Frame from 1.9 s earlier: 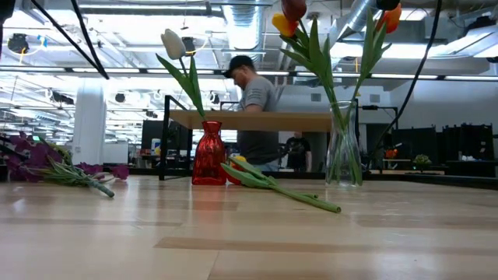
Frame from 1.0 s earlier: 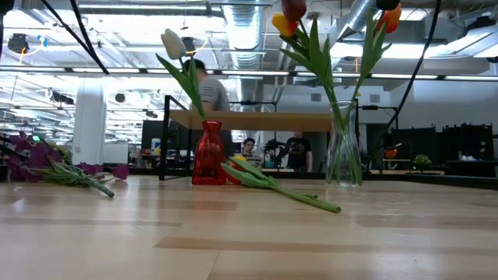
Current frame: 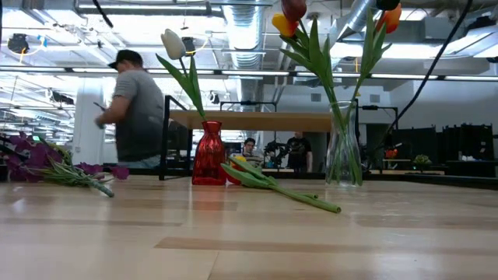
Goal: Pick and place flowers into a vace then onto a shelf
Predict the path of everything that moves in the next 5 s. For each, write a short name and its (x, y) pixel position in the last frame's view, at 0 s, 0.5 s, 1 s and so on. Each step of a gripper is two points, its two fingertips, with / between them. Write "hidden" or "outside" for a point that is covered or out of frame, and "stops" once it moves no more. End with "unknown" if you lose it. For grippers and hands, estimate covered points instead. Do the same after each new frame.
blue and white tulip: hidden hidden hidden hidden (209, 33) (208, 41) (208, 49) (214, 61) (224, 85) (230, 100) (230, 101)
robot's left gripper: outside outside outside outside (215, 17)/(215, 17) (216, 34)/(216, 34) (215, 44)/(215, 44) (218, 45)/(218, 45) (214, 57)/(210, 50) (203, 73)/(198, 64) (203, 25)/(196, 13)
robot's right gripper: outside outside outside outside (441, 0)/(441, 0) outside outside outside outside outside (428, 2)/(422, 8)

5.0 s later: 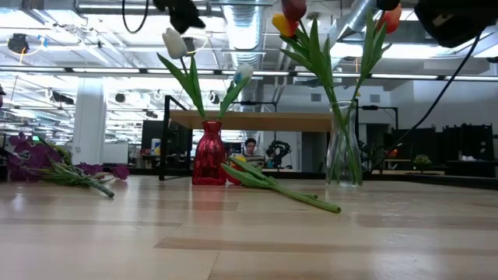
robot's left gripper: (203, 25)/(196, 13) outside outside outside outside outside outside outside outside stops
robot's right gripper: (428, 2)/(422, 8) (328, 26)/(327, 31) (219, 23)/(224, 28) (183, 46)/(194, 52) (265, 64)/(275, 70) (298, 86)/(307, 90) (294, 151)/(303, 152) (290, 172)/(306, 174) (287, 187)/(313, 187) (298, 197)/(318, 196) (297, 196)/(316, 196)

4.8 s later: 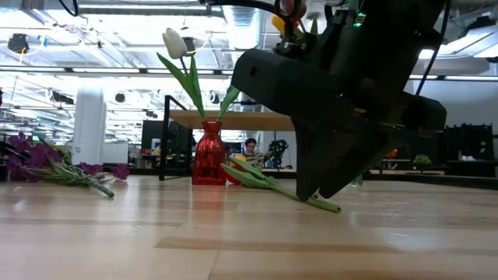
robot's right gripper: (298, 197)/(317, 196) (299, 196)/(313, 196) (305, 196)/(306, 196) (315, 200)/(315, 200) (318, 178)/(318, 178) (304, 144)/(304, 144) (293, 152)/(313, 153) (314, 183)/(331, 181) (311, 197)/(327, 195) (315, 197)/(325, 195) (317, 196)/(323, 196)

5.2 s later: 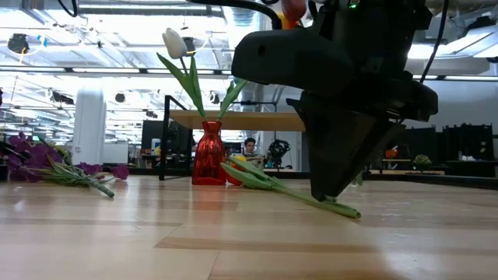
robot's right gripper: (314, 197)/(324, 196) (314, 197)/(324, 196) (312, 213)/(321, 212) (322, 201)/(322, 201) (314, 163)/(314, 163) (314, 174)/(329, 172) (319, 177)/(333, 174) (323, 200)/(337, 197) (331, 201)/(343, 197) (338, 200)/(339, 199) (307, 200)/(307, 200)

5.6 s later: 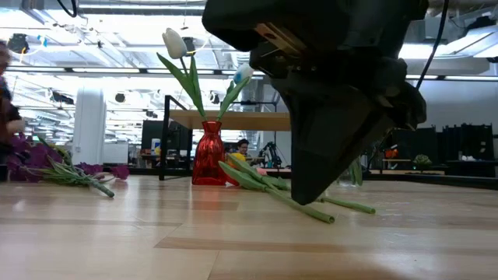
red tulip: (267, 191) (263, 189) (261, 190) (254, 183) (214, 131) (160, 73) hidden hidden hidden hidden hidden
robot's right gripper: (294, 200)/(296, 200) (288, 205)/(303, 205) (316, 261)/(322, 259) (323, 198)/(323, 198) (321, 121)/(321, 121) outside outside outside outside outside outside

